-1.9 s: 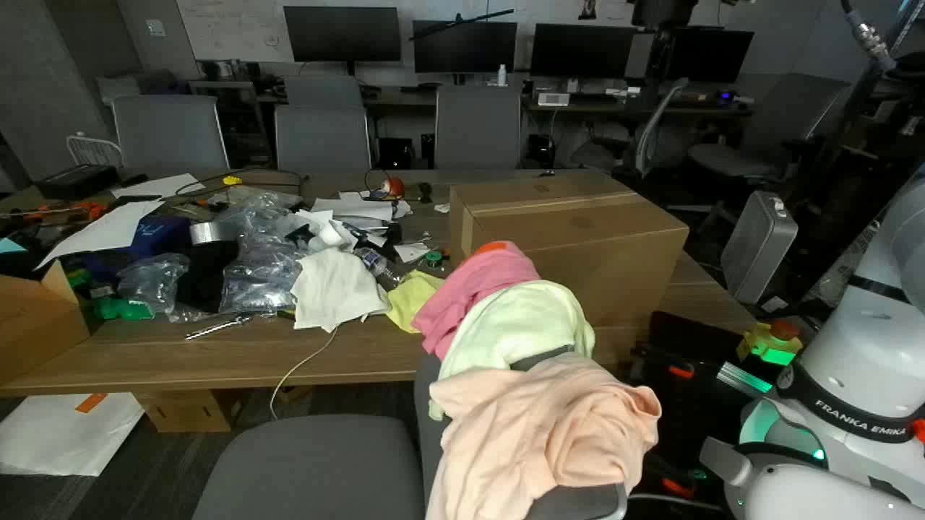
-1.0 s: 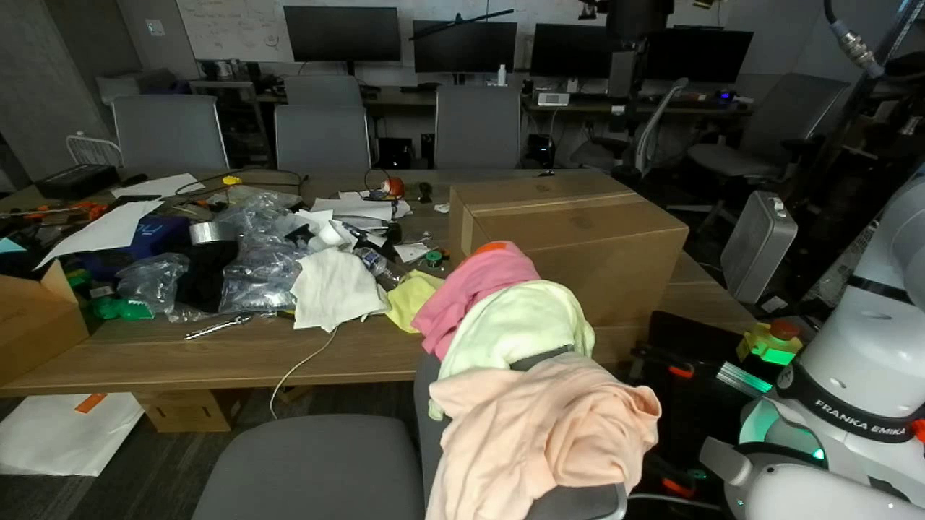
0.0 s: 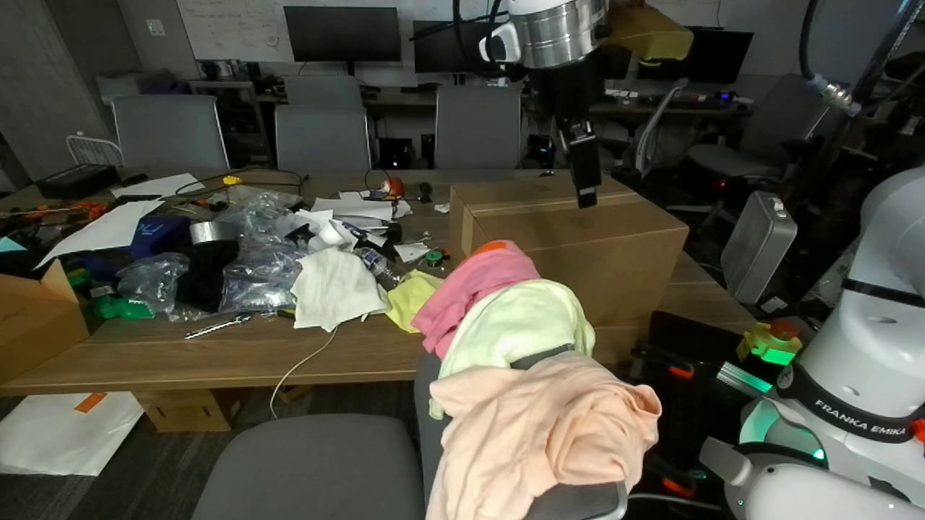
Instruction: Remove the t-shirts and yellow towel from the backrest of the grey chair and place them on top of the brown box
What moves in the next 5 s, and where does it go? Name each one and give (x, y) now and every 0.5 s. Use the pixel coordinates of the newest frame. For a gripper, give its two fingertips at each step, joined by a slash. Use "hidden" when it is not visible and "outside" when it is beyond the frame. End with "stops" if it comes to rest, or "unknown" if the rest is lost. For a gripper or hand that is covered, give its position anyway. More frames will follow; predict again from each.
pink t-shirt: (480, 295) (480, 295) (480, 295) (480, 295) (480, 295) (480, 295) (479, 292) (477, 285) (480, 254) (479, 211) (488, 160)
gripper: (573, 167)/(587, 203) (556, 186)/(566, 215) (538, 208)/(547, 237) (517, 239)/(525, 273) (511, 251)/(516, 286) (511, 257)/(512, 291) (508, 263)/(508, 280) (505, 262)/(505, 266) (498, 222)/(497, 226) (493, 163)/(491, 166) (503, 110)/(500, 112)

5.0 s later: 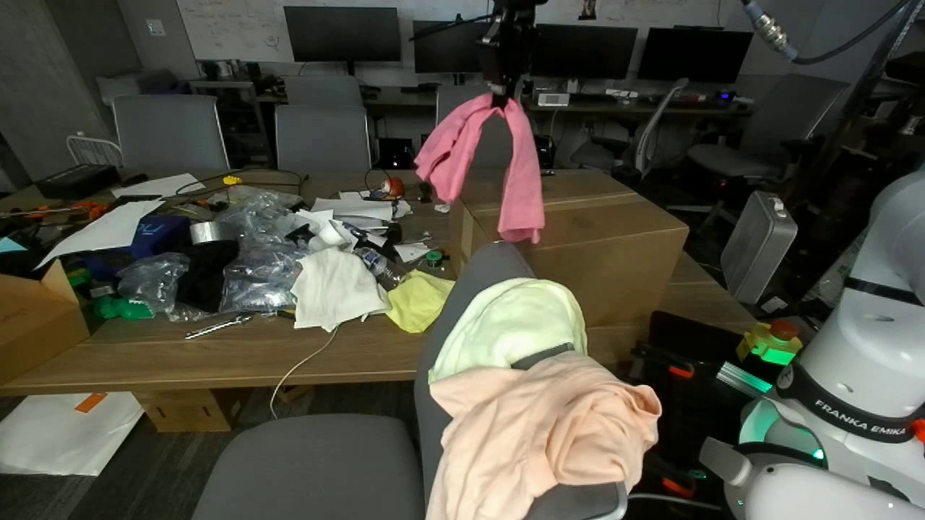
pink t-shirt: (488, 160) (521, 122) (540, 102) (557, 86) (567, 90) (548, 205) stops
gripper: (503, 110)/(500, 112) (536, 69)/(531, 69) (560, 53)/(555, 52) (578, 39)/(573, 38) (586, 31)/(577, 29) (603, 43)/(566, 39) (588, 64)/(536, 69) (558, 113)/(510, 131) (553, 184)/(520, 220) (559, 228)/(553, 277) (548, 243)/(566, 290)

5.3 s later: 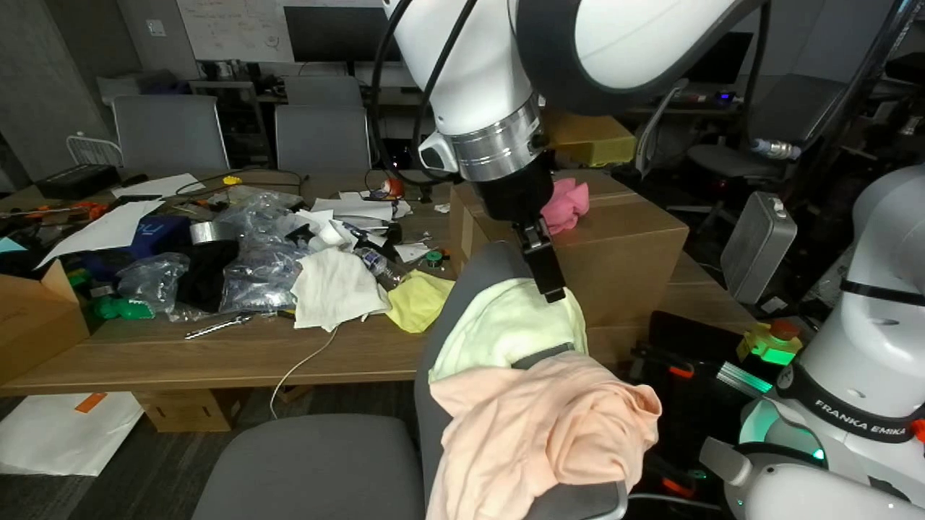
pale yellow towel: (509, 326) (509, 326) (509, 326) (509, 325) (510, 323) (514, 316) (497, 287) (477, 250) (480, 208) (495, 181) (513, 166)
gripper: (537, 249)/(555, 296) (511, 253)/(524, 299) (511, 258)/(520, 303) (512, 264)/(519, 307) (511, 280)/(513, 300) (502, 274)/(502, 277) (479, 225)/(478, 227) (474, 156)/(472, 158) (489, 92)/(487, 93) (520, 64)/(518, 64) (552, 49)/(550, 48)

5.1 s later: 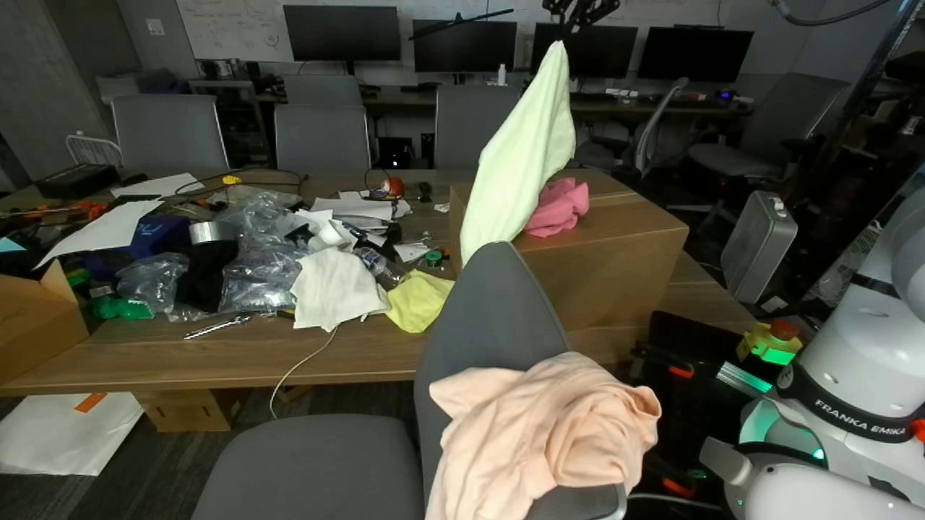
pale yellow towel: (517, 162) (533, 152) (528, 181) (519, 206) stops
gripper: (560, 45)/(558, 44) (583, 38)/(581, 36) (579, 34)/(571, 29) (587, 45)/(553, 32) (581, 82)/(534, 81) (574, 117)/(530, 134) (565, 147)/(536, 182) (530, 186)/(519, 230) (501, 229)/(492, 276) (493, 249)/(481, 297) (489, 271)/(479, 321)

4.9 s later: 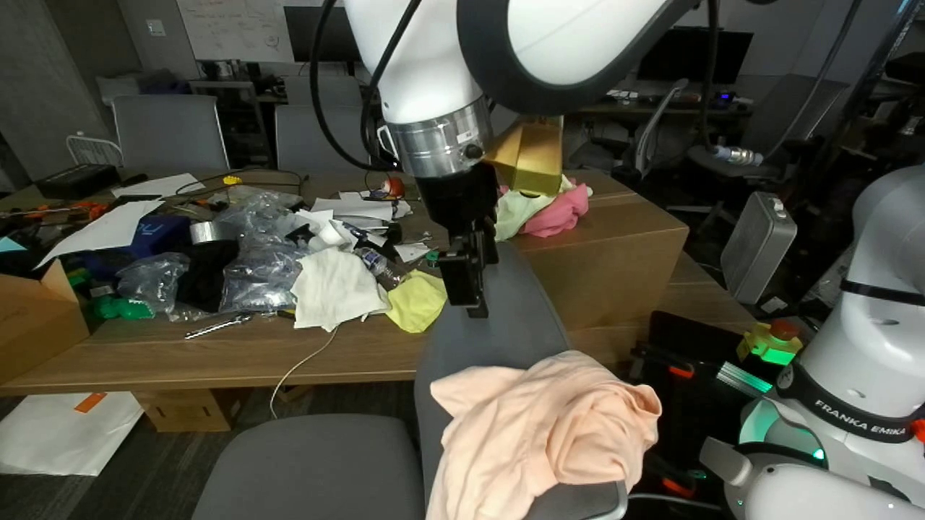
peach t-shirt: (538, 433) (538, 433) (538, 433) (538, 433) (538, 433) (538, 433) (538, 433) (538, 433) (538, 433) (540, 432) (531, 411)
gripper: (490, 263)/(479, 313) (484, 294)/(474, 348) (476, 303)/(463, 364) (493, 307)/(480, 368) (500, 327)/(488, 389) (503, 338)/(491, 404) (500, 349)/(485, 420) (495, 357)/(479, 433) (506, 362)/(493, 439) (518, 383)/(513, 424) (511, 392)/(510, 401)

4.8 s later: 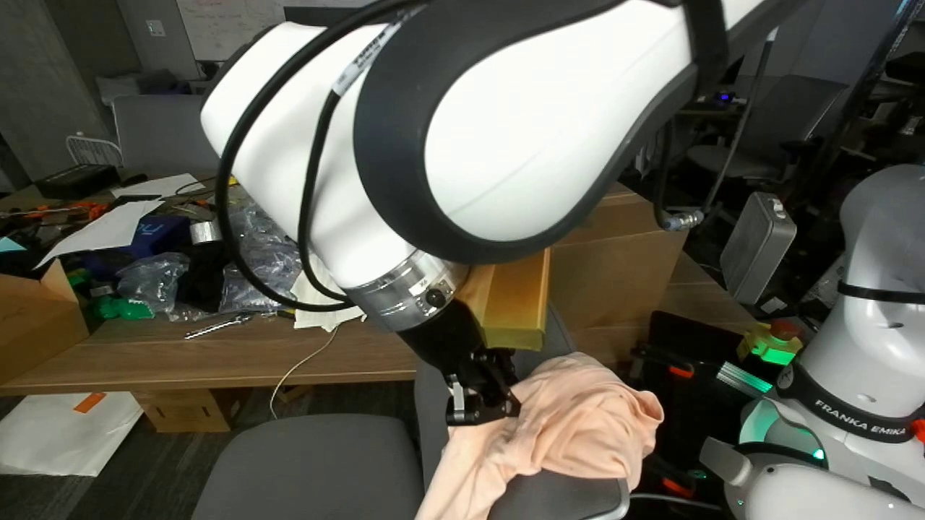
peach t-shirt: (541, 432) (517, 378) (494, 325) (480, 238) (483, 155) (520, 105) (567, 85) (587, 79) (590, 78) (601, 123) (595, 178)
gripper: (516, 396)/(515, 410) (493, 362)/(492, 370) (459, 270)/(456, 278) (448, 167)/(443, 172) (475, 72)/(469, 74) (527, 18)/(521, 17) (583, 3)/(577, 1) (603, 5)/(598, 3) (607, 3)/(602, 1) (633, 14)/(618, 6) (628, 38)/(588, 24)

